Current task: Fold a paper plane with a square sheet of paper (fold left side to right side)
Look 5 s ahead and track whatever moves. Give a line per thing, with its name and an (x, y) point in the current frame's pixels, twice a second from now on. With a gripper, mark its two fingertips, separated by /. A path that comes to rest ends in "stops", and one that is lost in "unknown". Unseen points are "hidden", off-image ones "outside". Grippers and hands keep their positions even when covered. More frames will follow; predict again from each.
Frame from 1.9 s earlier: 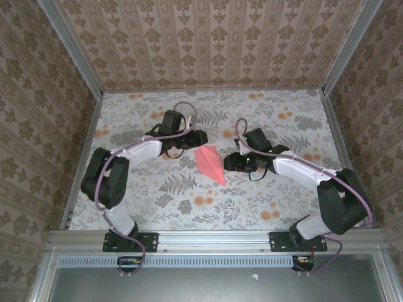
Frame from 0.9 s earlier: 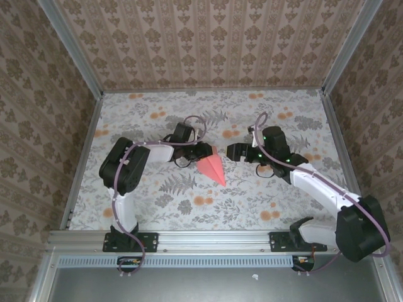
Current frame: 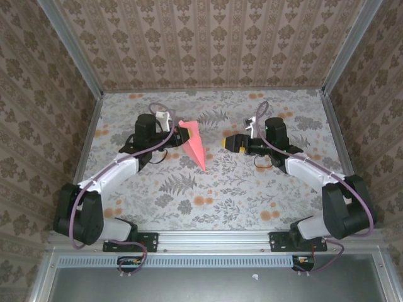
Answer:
pink folded paper: (193, 143) (195, 140) (197, 137) (200, 137) (211, 136) (222, 136) (222, 145) (223, 154) (224, 160) (224, 160) (214, 166)
robot's left gripper: (191, 133)/(191, 133) (194, 128)/(194, 128) (197, 128)/(197, 128) (196, 130)/(198, 130) (168, 133)/(183, 133) (137, 143)/(157, 139) (137, 146)/(157, 140) (153, 151)/(170, 143) (190, 162)/(204, 155) (210, 155)/(212, 153) (201, 152)/(201, 152)
robot's right gripper: (221, 144)/(231, 146) (203, 145)/(210, 146) (201, 141)/(204, 142) (205, 143)/(205, 143) (222, 138)/(223, 138) (229, 144)/(230, 143) (220, 165)/(224, 159) (218, 160)/(239, 151) (239, 149)/(257, 154) (238, 146)/(255, 151) (225, 147)/(236, 149)

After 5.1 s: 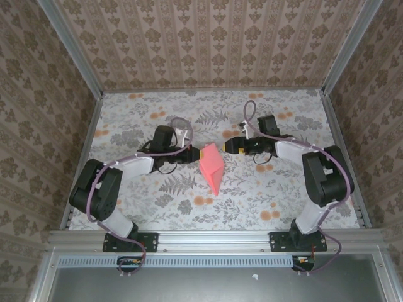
pink folded paper: (212, 167) (212, 174) (213, 176) (216, 172) (216, 170) (216, 169) (216, 168) (216, 167) (215, 165) (218, 161) (220, 160)
robot's left gripper: (202, 156)/(202, 156) (203, 161)/(203, 161) (201, 162)/(204, 162) (194, 156)/(208, 163) (206, 176)/(221, 189) (209, 175)/(218, 183) (213, 178)/(217, 181) (216, 179)/(216, 180) (213, 173)/(213, 173) (221, 169)/(221, 169) (223, 168)/(223, 168)
robot's right gripper: (222, 149)/(233, 150) (212, 155)/(216, 155) (216, 154)/(216, 154) (221, 151)/(221, 151) (221, 148)/(222, 148) (222, 149)/(222, 149) (222, 150)/(222, 150) (221, 144)/(229, 148) (238, 146)/(251, 151) (226, 155)/(237, 159) (222, 159)/(231, 162)

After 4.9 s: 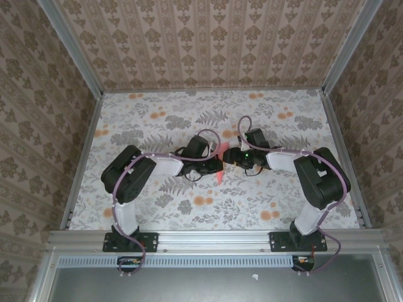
pink folded paper: (220, 160) (220, 160) (220, 160) (219, 160) (218, 160) (215, 161) (212, 161) (211, 160) (211, 160) (213, 162) (214, 165)
robot's left gripper: (223, 168)/(223, 168) (223, 168)/(223, 168) (222, 168)/(224, 167) (219, 166)/(222, 165) (220, 165)/(222, 164) (219, 166)/(222, 164) (203, 158)/(208, 156) (196, 167)/(204, 163) (202, 159)/(205, 157) (206, 158)/(206, 158) (207, 160)/(207, 160)
robot's right gripper: (223, 160)/(232, 163) (222, 158)/(229, 161) (223, 158)/(229, 161) (223, 158)/(229, 161) (223, 158)/(229, 161) (223, 158)/(229, 161) (223, 157)/(230, 160) (223, 150)/(234, 153) (224, 150)/(236, 152) (219, 147)/(228, 148) (217, 149)/(222, 149)

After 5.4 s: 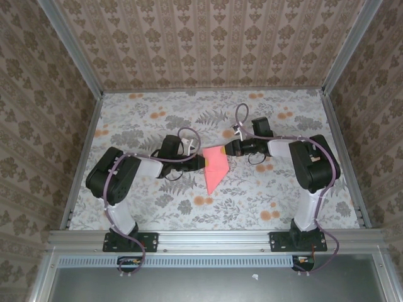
robot's left gripper: (207, 164)/(207, 164) (196, 155)/(207, 158) (210, 176)/(223, 188) (214, 175)/(226, 186) (213, 178)/(218, 182) (213, 179)/(213, 179) (212, 171)/(212, 171) (219, 165)/(219, 165) stops
robot's right gripper: (221, 151)/(222, 151) (223, 154)/(223, 154) (223, 151)/(223, 151) (222, 152)/(222, 152) (222, 153)/(222, 153) (223, 142)/(233, 146) (234, 150)/(248, 154) (224, 152)/(235, 156) (219, 154)/(228, 157) (216, 150)/(223, 152) (217, 153)/(223, 155)

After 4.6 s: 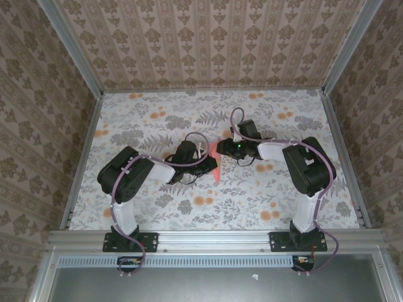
robot's left gripper: (218, 165)/(218, 165) (217, 166)/(218, 164) (214, 165)/(218, 162) (206, 161)/(212, 157) (208, 157)/(213, 154) (210, 154)/(214, 152) (210, 153)/(210, 153) stops
robot's right gripper: (217, 151)/(223, 153) (217, 153)/(223, 155) (217, 153)/(223, 155) (217, 153)/(223, 155) (217, 153)/(223, 155) (217, 153)/(223, 155) (217, 152)/(224, 155) (213, 139)/(223, 145) (208, 139)/(219, 145) stops

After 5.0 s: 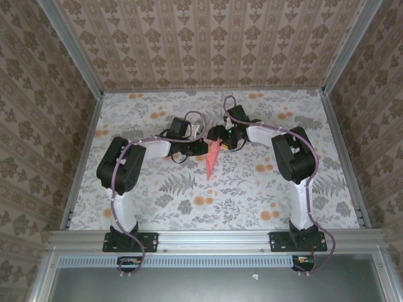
robot's left gripper: (208, 151)/(208, 151) (208, 154)/(208, 154) (208, 155)/(208, 155) (208, 154)/(209, 154) (208, 154)/(209, 154) (209, 153)/(209, 153) (209, 153)/(209, 153) (208, 152)/(211, 152) (209, 150)/(213, 150) (215, 163)/(217, 163) (211, 167)/(214, 166)
robot's right gripper: (208, 140)/(220, 145) (208, 140)/(220, 145) (208, 140)/(219, 145) (209, 138)/(220, 144) (219, 137)/(222, 138) (214, 147)/(215, 148) (217, 148)/(217, 148) stops

